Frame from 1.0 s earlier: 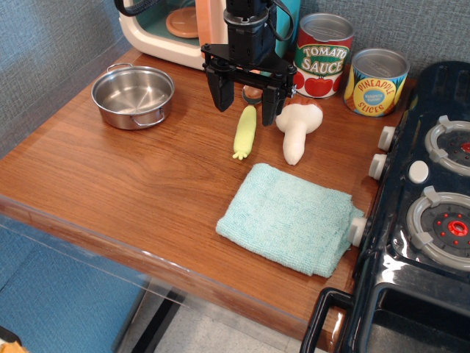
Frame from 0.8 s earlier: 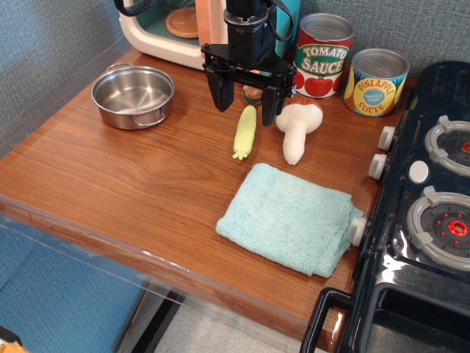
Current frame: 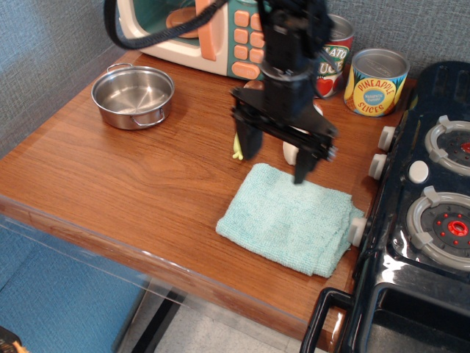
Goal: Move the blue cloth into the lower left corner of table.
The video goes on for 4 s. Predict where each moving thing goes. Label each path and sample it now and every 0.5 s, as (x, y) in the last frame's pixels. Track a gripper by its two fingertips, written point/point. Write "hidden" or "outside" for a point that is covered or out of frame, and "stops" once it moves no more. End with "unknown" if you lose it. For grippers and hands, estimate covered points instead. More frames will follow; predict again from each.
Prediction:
light blue cloth: (289, 220) (289, 220) (289, 220) (256, 227) (189, 229) (144, 196) (81, 178) (70, 175) (70, 176)
black robot gripper: (248, 160)/(298, 183) (269, 190)/(320, 218) (267, 224)/(315, 253) (232, 231)/(279, 259) (162, 231)/(204, 260) (119, 197)/(152, 226) (58, 181)/(88, 206) (43, 158)/(76, 184) (42, 124)/(76, 153)

